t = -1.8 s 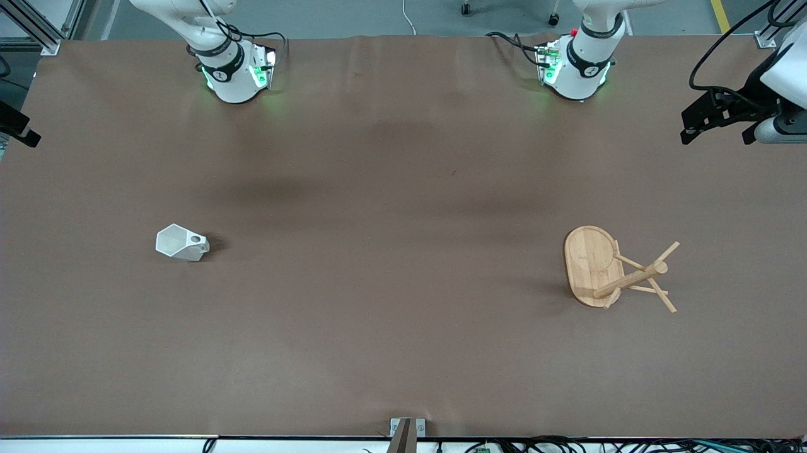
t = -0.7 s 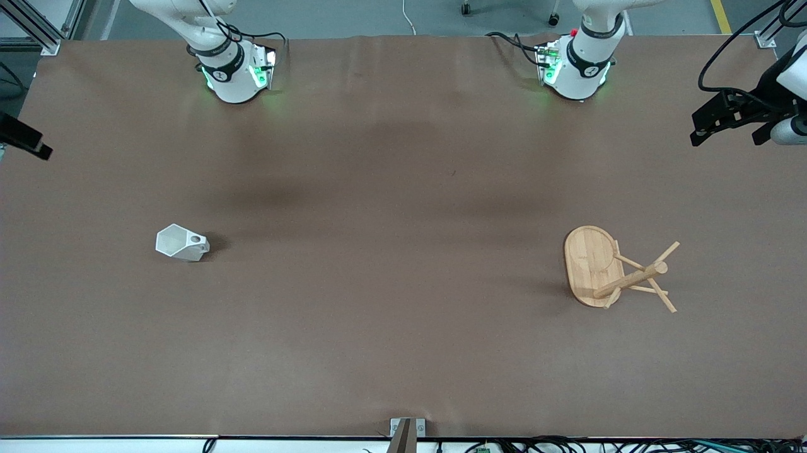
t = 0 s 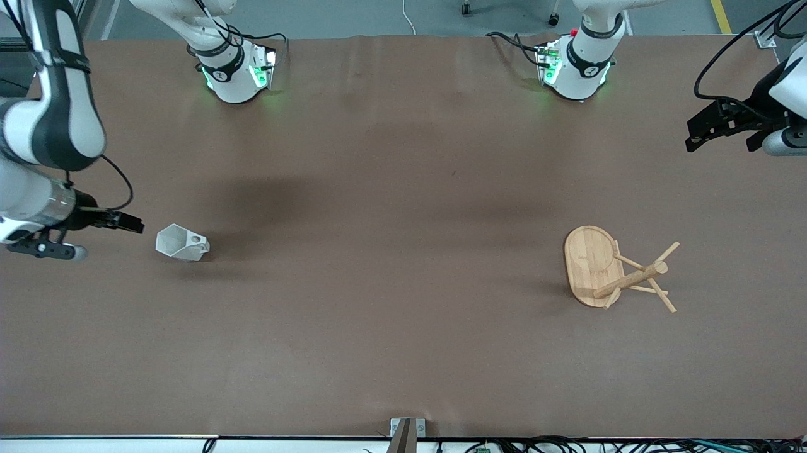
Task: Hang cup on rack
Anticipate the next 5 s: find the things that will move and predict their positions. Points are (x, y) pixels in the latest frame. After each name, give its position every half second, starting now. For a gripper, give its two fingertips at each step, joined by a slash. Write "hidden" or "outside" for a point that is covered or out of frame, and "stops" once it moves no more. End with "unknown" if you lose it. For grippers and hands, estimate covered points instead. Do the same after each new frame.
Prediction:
white faceted cup: (182, 243) (182, 243) (182, 243) (182, 243) (181, 243) (179, 241) (196, 221) (258, 198) (306, 169) (334, 151) (358, 141)
robot's left gripper: (690, 147)/(746, 146) (686, 153)/(741, 152) (692, 151)/(749, 150) (679, 152)/(736, 153) (676, 152)/(733, 153) (654, 154)/(710, 159) (631, 149)/(685, 157) (504, 99)/(550, 126) (417, 89)/(450, 128) (380, 106)/(405, 149) (377, 96)/(396, 140)
robot's right gripper: (101, 222)/(138, 228) (139, 231)/(171, 235) (148, 238)/(177, 242) (156, 242)/(175, 245) (164, 245)/(168, 245) (157, 240)/(159, 240) (176, 215)/(177, 215) (254, 199)/(255, 199) (308, 169)/(308, 169) (358, 149)/(358, 148) (370, 141)/(371, 140)

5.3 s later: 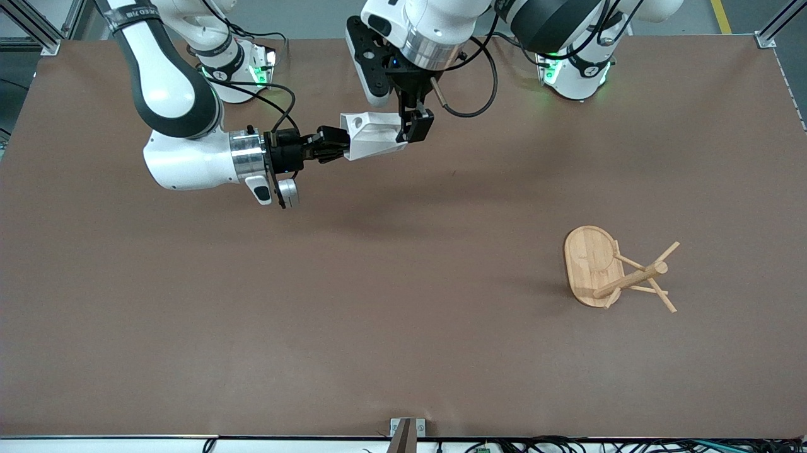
white faceted cup: (372, 135) (368, 128) (367, 124) (366, 121) (366, 121) (368, 122) (373, 127) (384, 144) (402, 183) (421, 223) (457, 249)
robot's left gripper: (383, 96)/(399, 140) (387, 103)/(400, 146) (385, 104)/(397, 146) (386, 108)/(394, 143) (385, 110)/(393, 140) (390, 114)/(396, 144) (395, 119)/(400, 149) (403, 130)/(409, 161) (415, 163)/(427, 193) (429, 203)/(446, 231) (452, 228)/(476, 251)
robot's right gripper: (370, 140)/(370, 139) (369, 130)/(369, 129) (370, 126)/(370, 125) (368, 124)/(368, 123) (368, 124)/(368, 123) (355, 136)/(356, 123) (250, 175)/(262, 165) (107, 210)/(139, 213) (20, 212)/(65, 217) outside/(23, 155) outside/(30, 155)

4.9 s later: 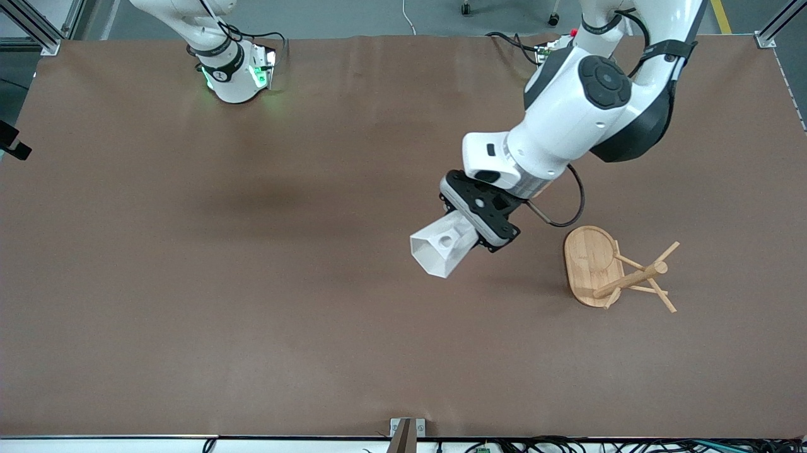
white faceted cup: (443, 244) (502, 263) (532, 237) (547, 224) (567, 224) (567, 233) (582, 246) (589, 253) (598, 254) (605, 255) (607, 258)
robot's left gripper: (445, 222)/(468, 247) (494, 240)/(520, 260) (520, 217)/(547, 231) (532, 204)/(558, 216) (551, 205)/(577, 215) (551, 215)/(576, 225) (565, 228)/(590, 238) (572, 234)/(598, 244) (579, 234)/(605, 243) (588, 235)/(613, 243) (586, 236)/(611, 244)

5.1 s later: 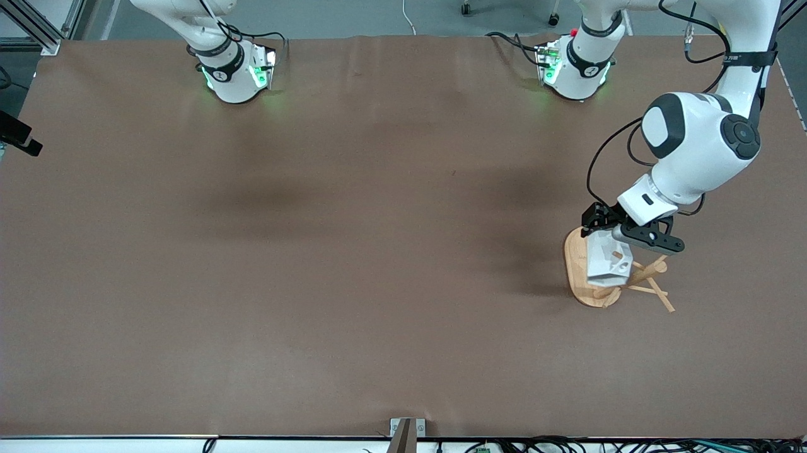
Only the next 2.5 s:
white faceted cup: (608, 258) (618, 272) stops
robot's left gripper: (584, 235)/(613, 244) (585, 230)/(621, 239) (617, 202)/(658, 207) (672, 177)/(724, 182) (684, 141)/(739, 145) (677, 130)/(734, 130)

